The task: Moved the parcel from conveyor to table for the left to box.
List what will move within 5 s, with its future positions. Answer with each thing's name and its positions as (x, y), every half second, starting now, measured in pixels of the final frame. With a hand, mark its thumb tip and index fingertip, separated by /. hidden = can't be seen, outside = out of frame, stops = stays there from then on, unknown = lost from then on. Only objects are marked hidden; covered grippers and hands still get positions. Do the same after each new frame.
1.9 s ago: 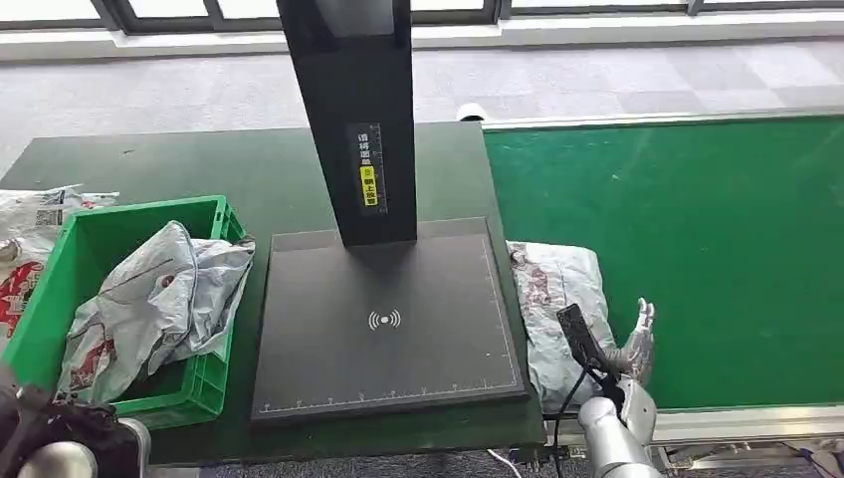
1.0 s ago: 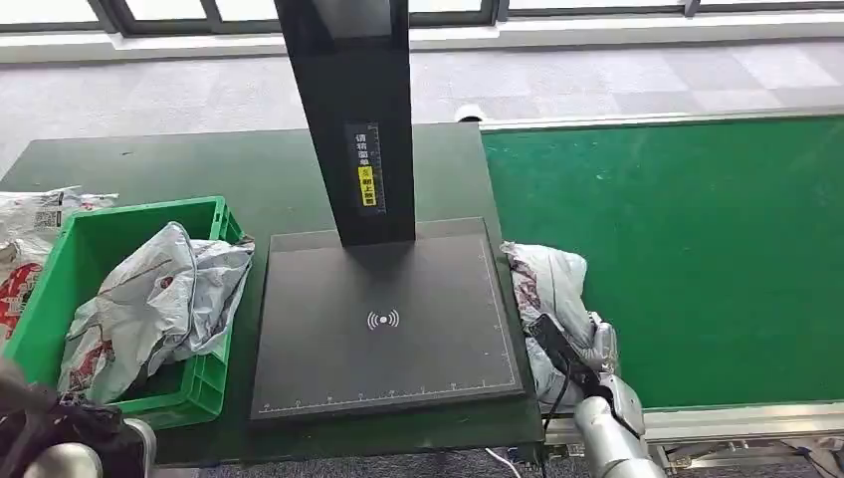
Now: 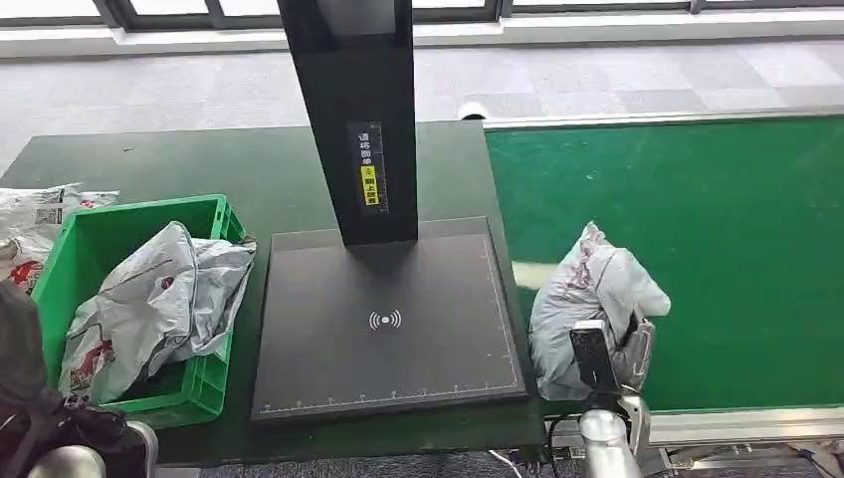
gray plastic parcel with red print: (591, 314) (572, 295) (554, 276) (513, 301) (472, 325) (463, 330) stops
left robot hand: outside outside outside outside (21, 285)/(0, 351) (32, 284)/(0, 340) (45, 282)/(0, 326) (86, 276)/(10, 293) (225, 266)/(79, 210) (313, 296)/(214, 224) (400, 327)/(350, 239)
right robot hand: (605, 317)/(638, 314) (581, 306)/(615, 297) (557, 296)/(592, 280) (524, 305)/(556, 285) (491, 315)/(519, 290) (497, 312)/(542, 280) (512, 307)/(580, 266) (543, 300)/(636, 253) (616, 289)/(736, 244) (613, 289)/(729, 243) (609, 288)/(721, 242)

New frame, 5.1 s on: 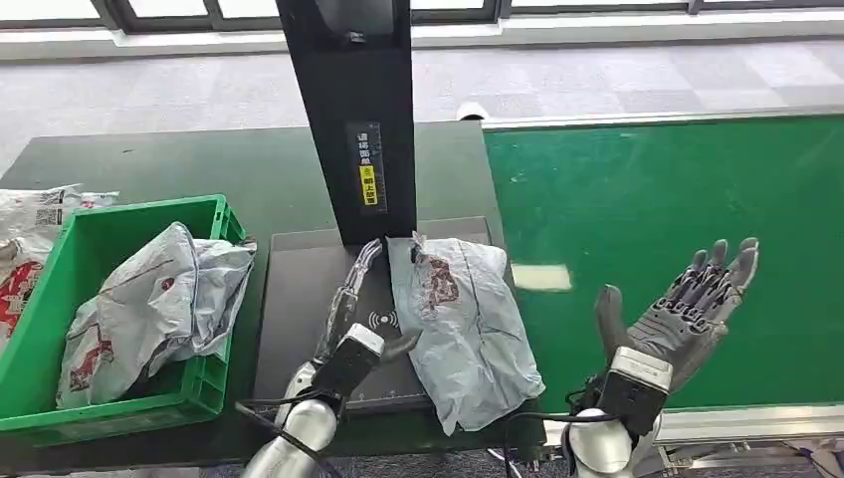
gray plastic parcel with red print: (462, 330) (465, 332) (471, 335) (476, 337) (441, 322) (345, 281) (248, 240) (139, 240) (112, 261) (136, 273) (161, 285)
left robot hand: (418, 333)/(377, 242) (435, 339)/(418, 273) (451, 346)/(450, 299) (458, 353)/(455, 318) (419, 340)/(414, 309) (312, 298)/(301, 260) (204, 256)/(189, 211) (50, 267)/(37, 218) (48, 254)/(7, 242) (80, 282)/(21, 240) (113, 310)/(36, 238)
right robot hand: (608, 288)/(720, 242) (609, 288)/(720, 242) (609, 288)/(720, 242) (610, 288)/(721, 243) (613, 289)/(724, 244) (617, 290)/(729, 247) (622, 292)/(735, 250) (628, 294)/(738, 252) (633, 298)/(748, 257) stops

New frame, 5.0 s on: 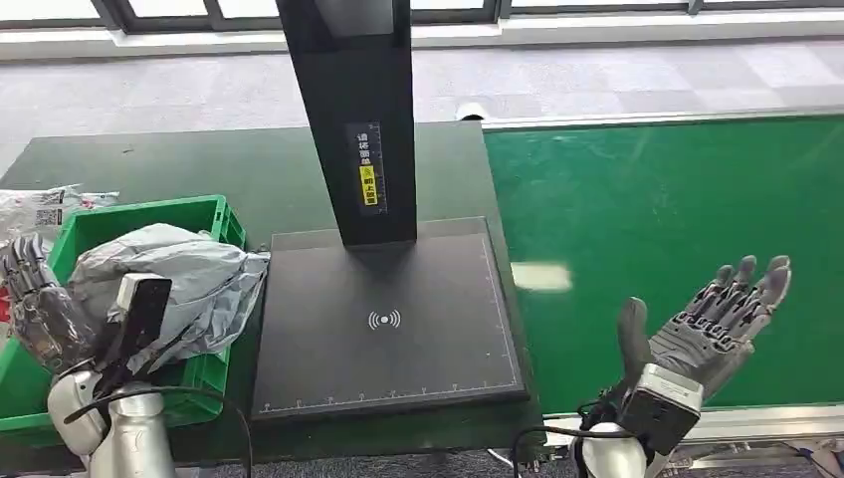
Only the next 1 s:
left robot hand: (113, 310)/(36, 238) (96, 290)/(46, 237) (94, 281)/(60, 230)

